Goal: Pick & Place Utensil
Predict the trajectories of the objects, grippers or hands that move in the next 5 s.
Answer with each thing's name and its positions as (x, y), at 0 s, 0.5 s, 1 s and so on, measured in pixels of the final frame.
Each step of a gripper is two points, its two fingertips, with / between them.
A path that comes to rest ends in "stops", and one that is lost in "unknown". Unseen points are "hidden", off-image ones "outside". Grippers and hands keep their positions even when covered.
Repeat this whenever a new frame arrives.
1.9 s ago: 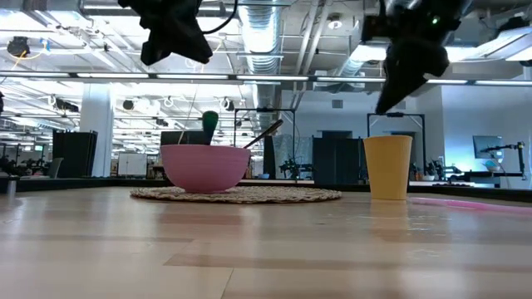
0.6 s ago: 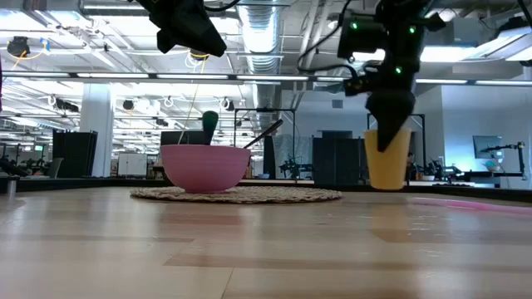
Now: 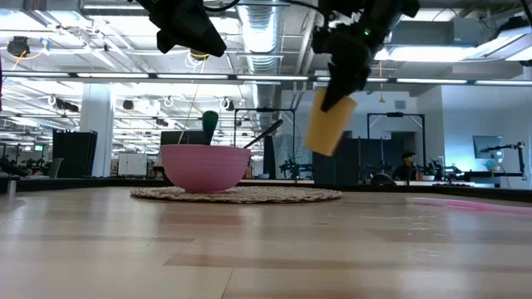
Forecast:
yellow cup: (330, 121) (311, 136) (292, 151) (286, 158) (283, 163) stops
robot's left gripper: (222, 51)/(223, 46) (223, 49)/(225, 45) (223, 49)/(225, 45) (223, 49)/(225, 45) (223, 49)/(225, 45) (223, 49)/(225, 45) (221, 42)/(223, 37) (221, 40)/(222, 35) (223, 38)/(225, 33) stops
robot's right gripper: (322, 112)/(322, 112) (297, 102)/(297, 102) (281, 142)/(281, 142) (276, 144)/(276, 144) (283, 129)/(283, 130) (297, 90)/(295, 92) (330, 70)/(327, 72) (422, 99)/(421, 102) (456, 167)/(457, 169) (445, 190)/(449, 192) (448, 205)/(452, 206)

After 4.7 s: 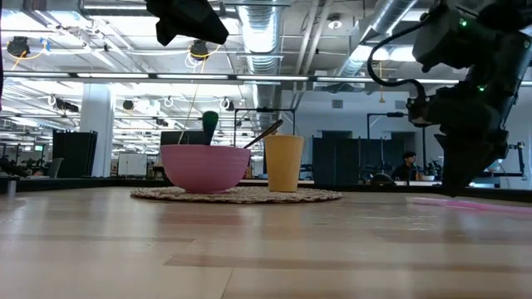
pink straw: (473, 205) (471, 205) (461, 185) (427, 136) (351, 98) (287, 75) (273, 106) (265, 124) stops
robot's left gripper: (224, 37)/(226, 32) (224, 36)/(226, 31) (225, 36)/(226, 30) (225, 36)/(227, 31) (224, 39)/(226, 34) (221, 51)/(223, 46) (222, 50)/(224, 46) (222, 49)/(224, 45) (223, 41)/(224, 36) outside (144, 7)/(140, 3)
robot's right gripper: (445, 196)/(449, 197) (446, 205)/(450, 206) (442, 203)/(443, 203) (347, 91)/(347, 91) outside (281, 29)/(281, 29) (261, 60)/(263, 61) (256, 39)/(263, 40) outside outside (422, 25)/(416, 31)

